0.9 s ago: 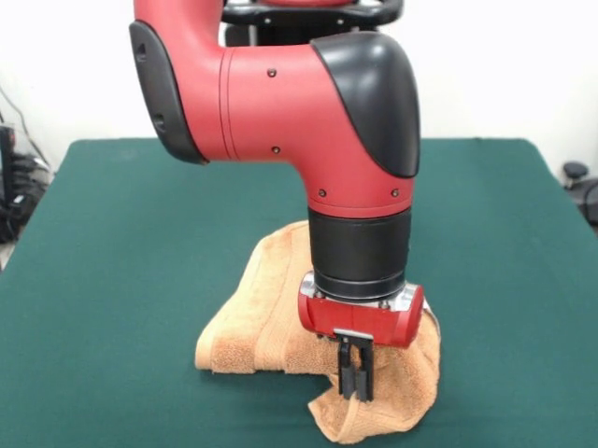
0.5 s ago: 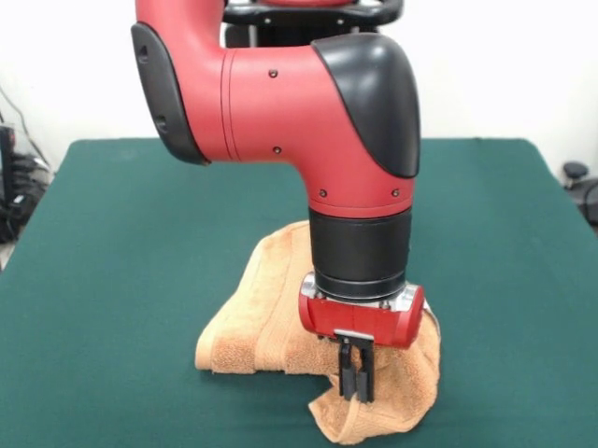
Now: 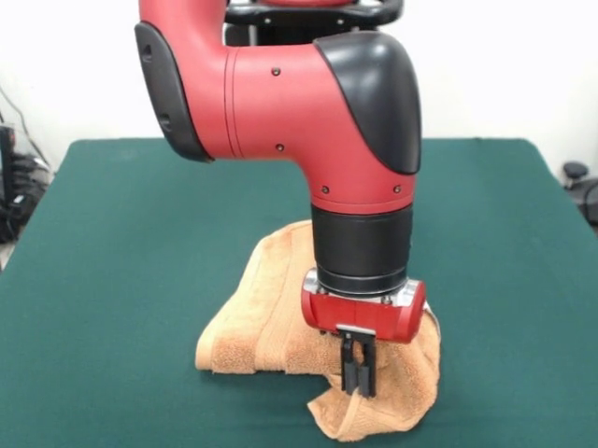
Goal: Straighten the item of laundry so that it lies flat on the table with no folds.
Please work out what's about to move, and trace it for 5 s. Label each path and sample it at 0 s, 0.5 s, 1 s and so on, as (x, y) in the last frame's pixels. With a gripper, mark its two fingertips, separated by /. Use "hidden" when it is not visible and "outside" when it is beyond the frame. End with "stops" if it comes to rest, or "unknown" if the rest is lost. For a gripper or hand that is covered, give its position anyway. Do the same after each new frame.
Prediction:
orange towel: (329, 328) (326, 324) (320, 317) (300, 317) (284, 304) (282, 294) (275, 297) (275, 307) (273, 307) (265, 297) (252, 291)
gripper: (363, 399)/(363, 399) (347, 393)/(347, 393) (338, 368)/(338, 368) (319, 325)/(319, 325) (306, 281)/(306, 281) (283, 263)/(283, 263) (266, 279)/(266, 279) (265, 306)/(265, 306) (260, 307)/(260, 307) (243, 299)/(243, 299) (187, 270)/(187, 270)

